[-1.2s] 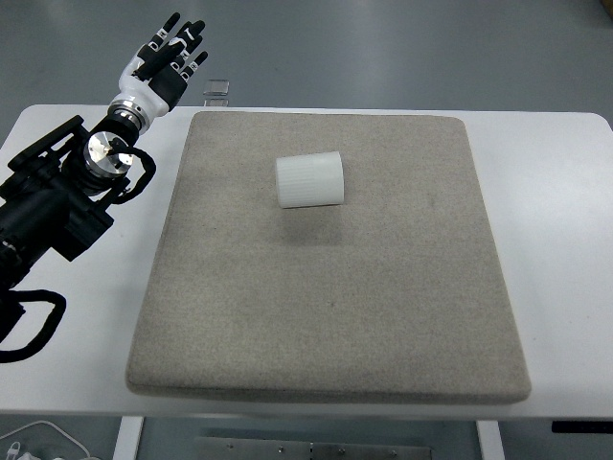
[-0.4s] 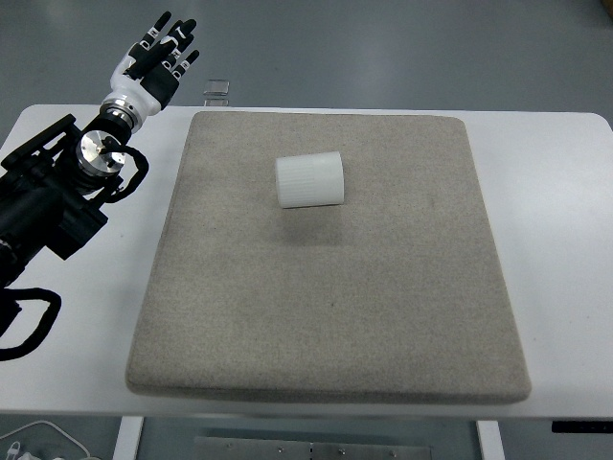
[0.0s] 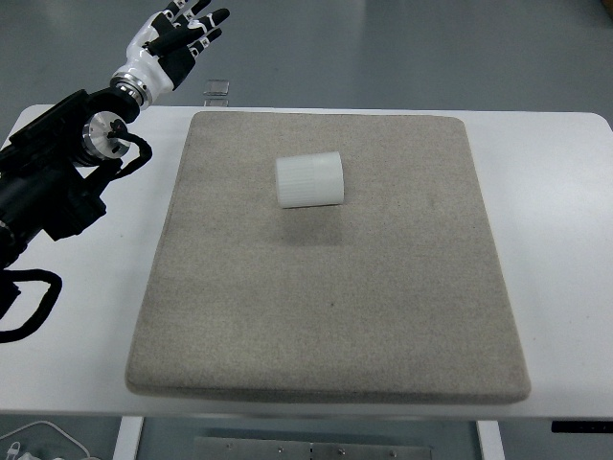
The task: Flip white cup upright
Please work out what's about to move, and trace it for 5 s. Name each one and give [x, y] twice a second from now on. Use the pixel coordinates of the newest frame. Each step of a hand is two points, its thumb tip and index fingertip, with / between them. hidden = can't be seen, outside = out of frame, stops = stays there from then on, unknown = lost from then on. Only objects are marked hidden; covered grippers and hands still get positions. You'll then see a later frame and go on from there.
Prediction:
white cup: [310, 180] [310, 180] [310, 180] [310, 180] [311, 180] [310, 182] [308, 186] [313, 167] [323, 133] [325, 107] [309, 100]
black and white robot hand: [226, 12]/[194, 0] [276, 69]/[266, 29] [308, 138]/[324, 72] [307, 175]/[331, 115] [309, 187]/[334, 131] [314, 203]/[342, 148] [316, 213]/[345, 163] [323, 192]/[346, 141] [334, 156]/[348, 100] [333, 125]/[340, 67] [313, 115]/[318, 55]

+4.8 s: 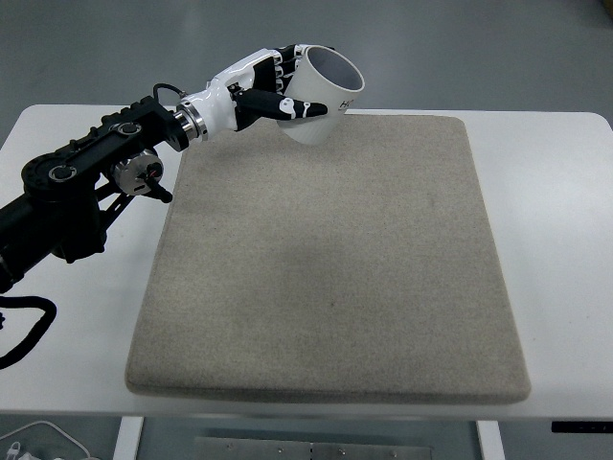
white cup: [321, 94] [293, 109] [271, 124] [276, 133] [278, 142] [282, 154] [279, 186] [282, 192] stops
black and white robot hand: [325, 109]/[332, 50] [295, 123]/[298, 63] [273, 136]/[271, 75] [279, 143]/[274, 88] [281, 151]/[276, 97] [284, 159]/[276, 102] [285, 157]/[278, 99] [282, 148]/[274, 90] [259, 98]/[243, 43] [237, 60]/[213, 16] [228, 60]/[207, 35]

